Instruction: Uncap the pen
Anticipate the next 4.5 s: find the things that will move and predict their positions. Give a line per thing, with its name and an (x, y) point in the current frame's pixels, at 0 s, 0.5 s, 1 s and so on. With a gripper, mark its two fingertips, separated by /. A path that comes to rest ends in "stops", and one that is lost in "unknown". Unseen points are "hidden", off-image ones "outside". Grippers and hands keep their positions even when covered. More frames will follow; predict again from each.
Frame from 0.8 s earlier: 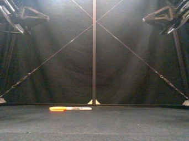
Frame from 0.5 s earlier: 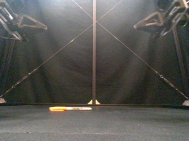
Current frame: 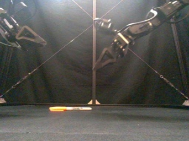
orange pen cap: (58, 109) (58, 109) (58, 109) (58, 109) (61, 109) (51, 82) (44, 66) (40, 53) (41, 54) (42, 54)
grey marker pen body: (73, 109) (73, 109) (73, 109) (73, 109) (76, 109) (68, 84) (61, 70) (56, 59) (58, 56) (69, 58)
robot's left gripper: (40, 43)/(39, 40) (39, 48)/(34, 43) (38, 50)/(33, 45) (38, 50)/(33, 45) (38, 51)/(34, 46) (41, 54)/(34, 43) (41, 55)/(35, 44) (43, 58)/(37, 48) (42, 56)/(40, 51) (43, 54)/(41, 49)
robot's right gripper: (96, 61)/(96, 61) (80, 85)/(81, 85) (79, 93)/(80, 92) (81, 101)/(82, 99) (85, 102)/(85, 101) (78, 77)/(78, 78) (70, 60)/(71, 61) (67, 55)/(68, 55) (68, 52)/(69, 53) (81, 53)/(81, 54)

